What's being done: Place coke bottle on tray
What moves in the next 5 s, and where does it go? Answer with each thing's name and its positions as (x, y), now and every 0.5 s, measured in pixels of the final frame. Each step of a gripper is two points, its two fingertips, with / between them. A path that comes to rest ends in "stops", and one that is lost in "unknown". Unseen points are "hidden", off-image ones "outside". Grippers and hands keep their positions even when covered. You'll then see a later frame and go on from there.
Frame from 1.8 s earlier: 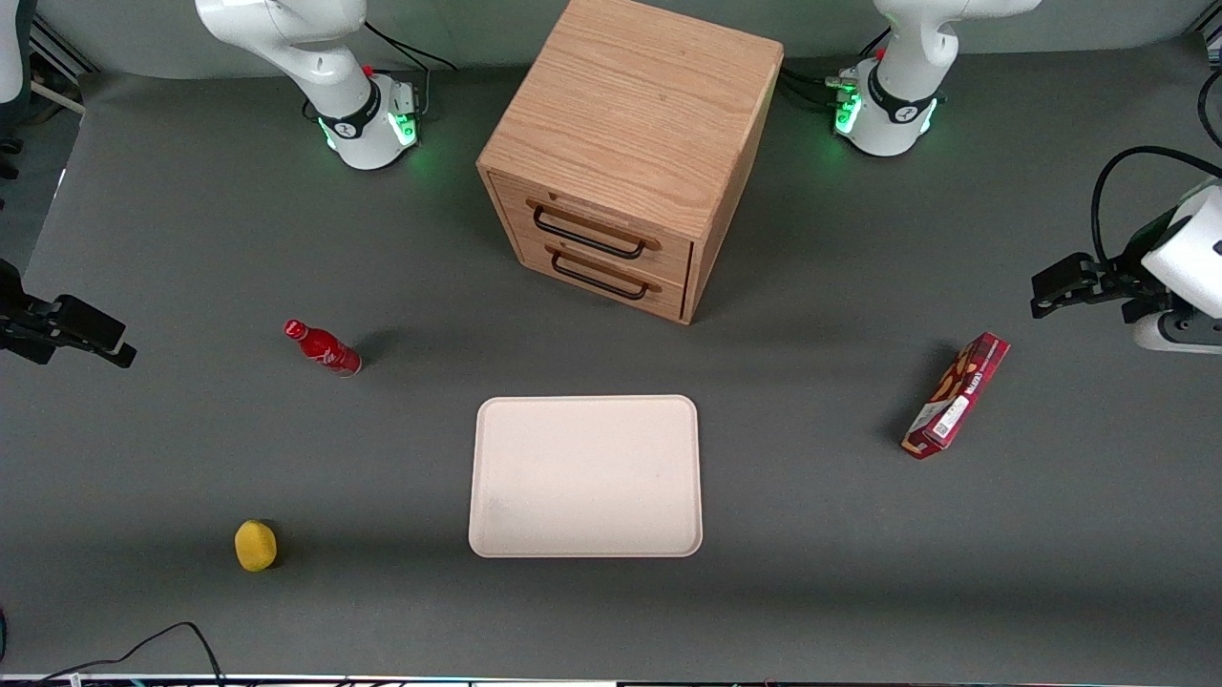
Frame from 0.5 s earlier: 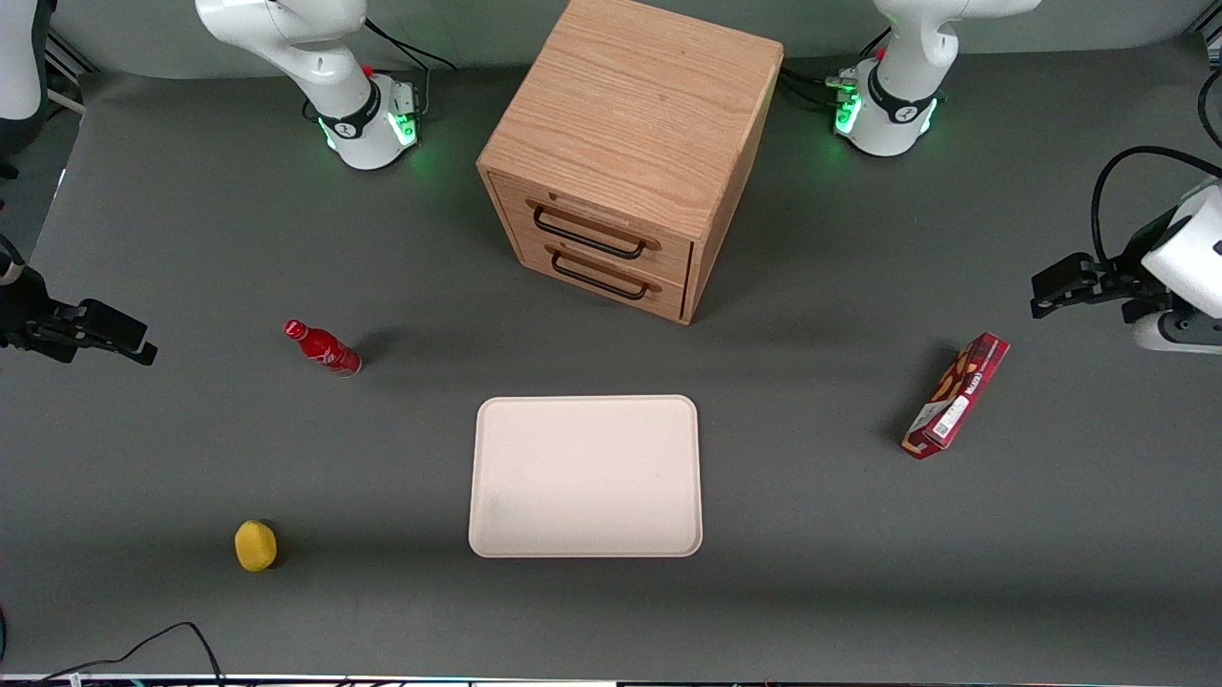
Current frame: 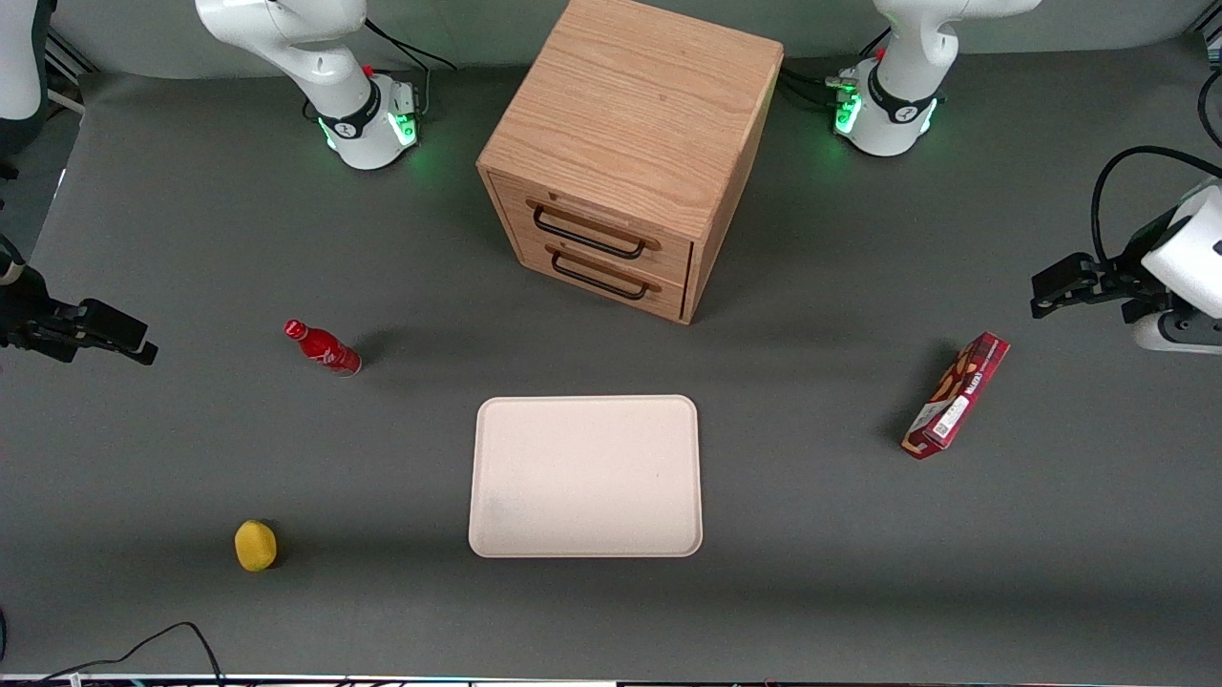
gripper: (79, 356)/(152, 358) (79, 355)/(152, 358) (82, 354)/(155, 356) (88, 353)/(159, 355) (95, 352)/(166, 354) (128, 351)/(196, 351) (156, 343)/(222, 343) (226, 336)/(282, 334) (245, 335)/(293, 331) (264, 337)/(309, 334) (277, 339)/(314, 336)

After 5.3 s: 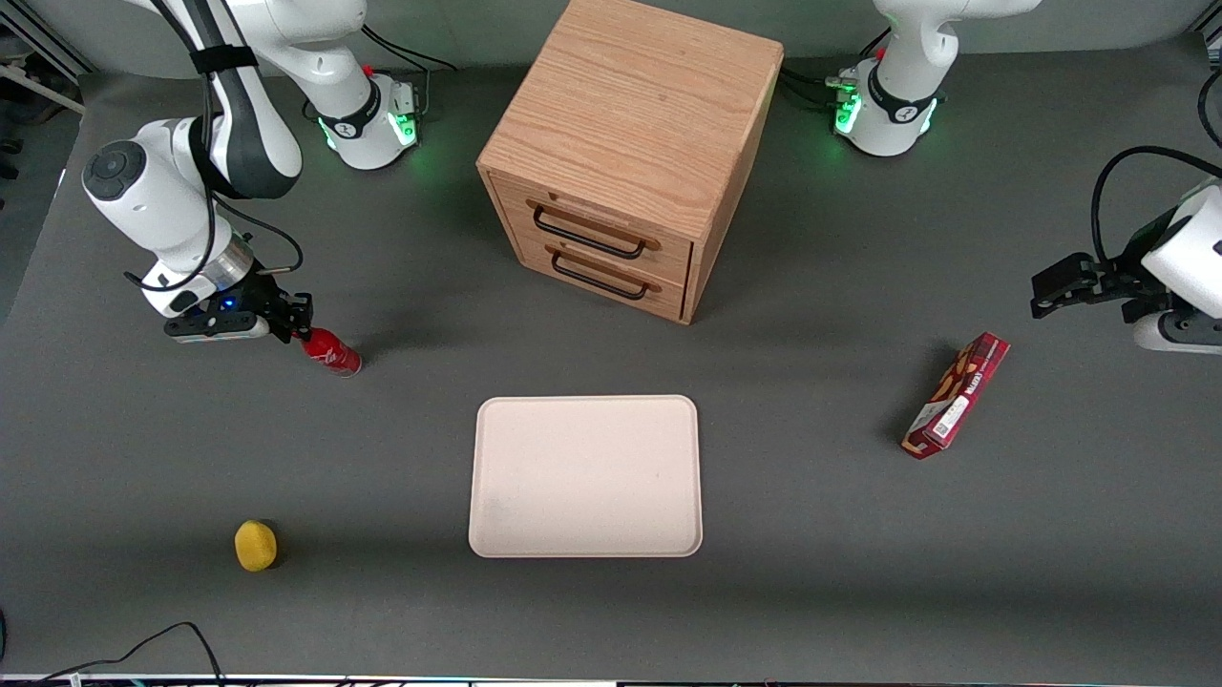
red coke bottle: (325, 349) (328, 349) (332, 351) (403, 402) (490, 465) (500, 500) (490, 506) stops
gripper: (289, 339)/(309, 338) (291, 339)/(307, 338) (289, 343)/(308, 341) (368, 399)/(387, 397) (455, 471)/(474, 470) (463, 503)/(481, 502) (452, 508)/(470, 508) (444, 511)/(469, 511) (418, 511)/(478, 512) (338, 490)/(405, 491) (194, 439)/(269, 437)

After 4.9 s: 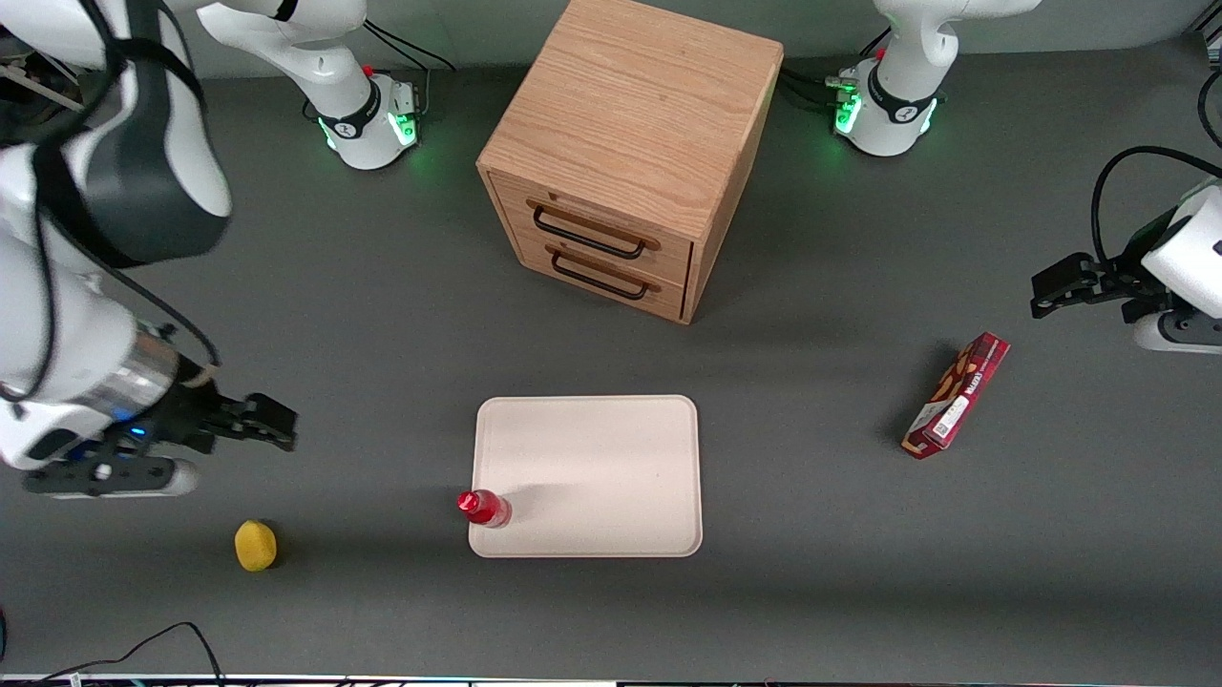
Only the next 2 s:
gripper: (217, 446)/(291, 444) (110, 408)/(181, 405) (65, 370)/(140, 366) (45, 362)/(125, 359) (50, 360)/(129, 355)

